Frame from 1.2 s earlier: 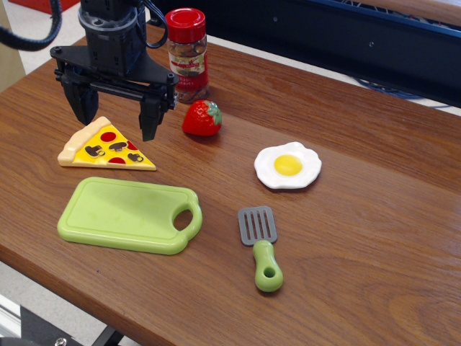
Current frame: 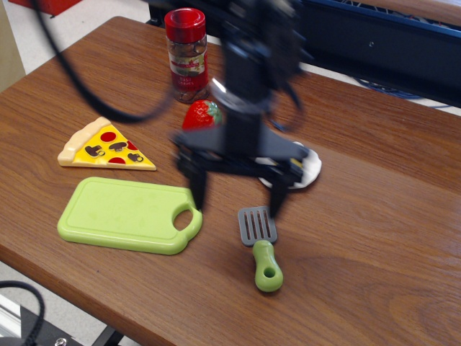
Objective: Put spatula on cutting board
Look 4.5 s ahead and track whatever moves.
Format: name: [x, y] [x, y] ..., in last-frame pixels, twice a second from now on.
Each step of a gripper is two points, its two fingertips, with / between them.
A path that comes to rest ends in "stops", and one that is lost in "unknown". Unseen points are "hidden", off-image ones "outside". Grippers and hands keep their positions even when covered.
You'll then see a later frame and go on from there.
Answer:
green-handled grey spatula: [261, 249] [261, 249] [259, 249] [256, 249] [243, 237] [211, 208] [159, 187] [151, 193] [148, 192] [148, 192]
black robot gripper: [198, 208]/[274, 217] [247, 248]/[318, 256] [248, 266]/[308, 271] [238, 277]/[285, 279] [220, 272]/[260, 272] [187, 244]/[226, 242] [136, 223]/[174, 221] [123, 229]/[165, 227] [102, 221]/[168, 218] [101, 203]/[174, 199]

